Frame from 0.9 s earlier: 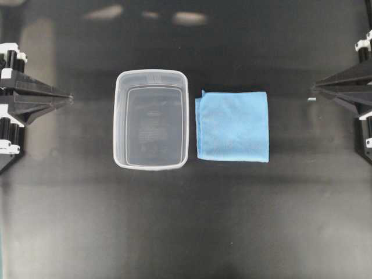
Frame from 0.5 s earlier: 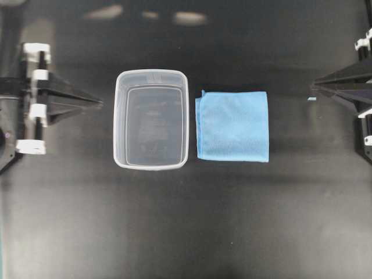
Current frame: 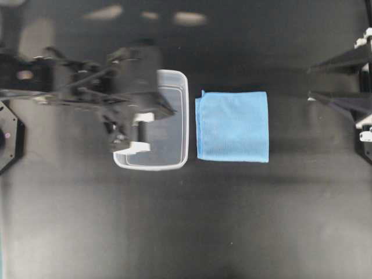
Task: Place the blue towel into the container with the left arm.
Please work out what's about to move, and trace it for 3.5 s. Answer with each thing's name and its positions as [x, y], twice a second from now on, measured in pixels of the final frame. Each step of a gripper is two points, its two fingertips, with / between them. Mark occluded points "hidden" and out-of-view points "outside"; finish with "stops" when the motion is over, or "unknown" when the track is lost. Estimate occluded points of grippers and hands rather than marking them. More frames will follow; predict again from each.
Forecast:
blue towel: [233, 126] [233, 126] [233, 126] [233, 129] [231, 124] [195, 111] [167, 108] [159, 107]
robot's left gripper: [170, 108]/[170, 112] [213, 89]/[212, 131] [227, 107]/[226, 143] [226, 119]/[225, 142] [234, 121]/[234, 127] [176, 100]/[176, 107] [145, 101]/[145, 108] [140, 98]/[139, 116]
robot's right gripper: [317, 95]/[316, 63] [332, 102]/[329, 53] [342, 101]/[339, 51] [341, 101]/[338, 52] [341, 102]/[337, 53] [340, 102]/[337, 53] stops

